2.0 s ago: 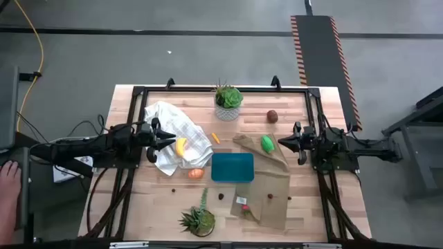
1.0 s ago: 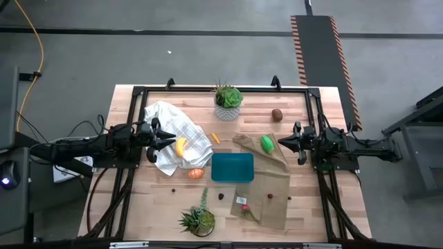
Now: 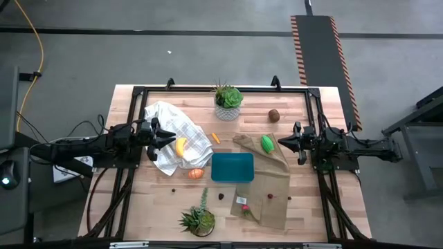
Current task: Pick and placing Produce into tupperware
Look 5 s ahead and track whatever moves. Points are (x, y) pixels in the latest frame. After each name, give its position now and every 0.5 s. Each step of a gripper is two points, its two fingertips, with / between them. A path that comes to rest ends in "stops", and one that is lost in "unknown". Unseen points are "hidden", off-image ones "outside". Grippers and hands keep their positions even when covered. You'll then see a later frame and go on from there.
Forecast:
robot's right gripper: (278, 142)/(278, 142) (278, 140)/(278, 140) (287, 123)/(287, 123) (282, 116)/(282, 116) (274, 99)/(283, 98) (273, 106)/(282, 104) (273, 108)/(282, 106) (273, 113)/(282, 112) (271, 115)/(279, 113) (269, 116)/(277, 114) (267, 117)/(276, 115)

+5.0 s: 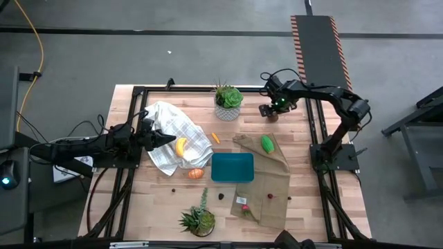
brown kiwi: (273, 116) (276, 119) (276, 119) (276, 118) (274, 110) (267, 92) (250, 95) (237, 112) (226, 132) (229, 142) (228, 155)
robot's right gripper: (267, 117)/(276, 115) (269, 119)/(279, 117) (270, 120)/(278, 118) (270, 120)/(278, 118) (267, 111)/(275, 108) (260, 92)/(268, 90) (245, 97)/(250, 92) (230, 119)/(233, 112) (223, 139)/(226, 130) (228, 149)/(231, 140) (224, 159)/(227, 150)

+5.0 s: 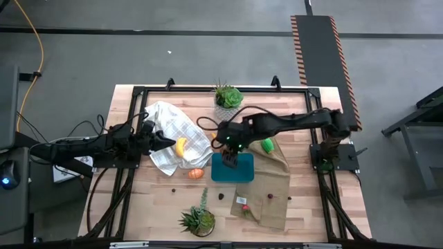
brown kiwi: (228, 155) (227, 165) stops
robot's right gripper: (224, 159)/(227, 150) (226, 172)/(228, 163) (226, 172)/(229, 163) (227, 171)/(230, 162) (228, 171)/(231, 162) (228, 171)/(231, 162) (228, 173)/(232, 163) (226, 171)/(231, 161) (221, 158)/(226, 147) (225, 143)/(231, 132) (238, 120)/(246, 110)

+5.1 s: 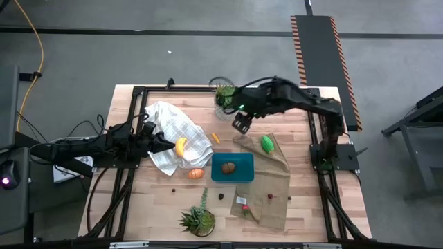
robot's right gripper: (240, 116)/(248, 106) (265, 105)/(275, 96) (273, 137)/(284, 133) (267, 149)/(277, 146) (266, 144)/(276, 139) (264, 146)/(274, 141) stops

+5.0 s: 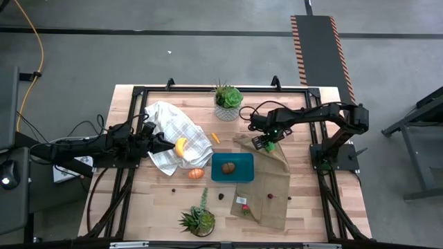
green toy gourd: (268, 144) (262, 142) (255, 140) (240, 147) (235, 156) (236, 157) (236, 159) (236, 161) (238, 164) (239, 166) (240, 168)
robot's left gripper: (175, 147)/(174, 148) (175, 147)/(174, 148) (175, 147)/(174, 148) (175, 147)/(174, 147) (162, 140)/(159, 141) (159, 137)/(157, 140) (166, 138)/(164, 141) stops
robot's right gripper: (265, 145)/(272, 142) (263, 140)/(270, 137) (254, 142)/(259, 139) (241, 149)/(244, 145) (235, 157)/(238, 153) (233, 161)/(237, 157) (235, 160)/(239, 155) (234, 163)/(239, 156) (237, 169)/(242, 162) stops

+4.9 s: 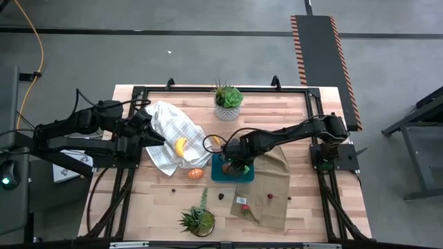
robot's left gripper: (166, 141)/(165, 144) (166, 141)/(165, 144) (164, 144)/(163, 147) (163, 148)/(161, 151) (159, 161)/(158, 164) (174, 176)/(175, 179) (173, 155)/(176, 156) (176, 143)/(181, 144) (174, 144)/(183, 146) (175, 146)/(184, 149) (177, 147)/(184, 150)
robot's right gripper: (238, 168)/(244, 162) (238, 169)/(245, 162) (233, 159)/(240, 152) (248, 146)/(256, 138) (252, 156)/(259, 150) (255, 150)/(261, 143) (257, 143)/(261, 135) stops

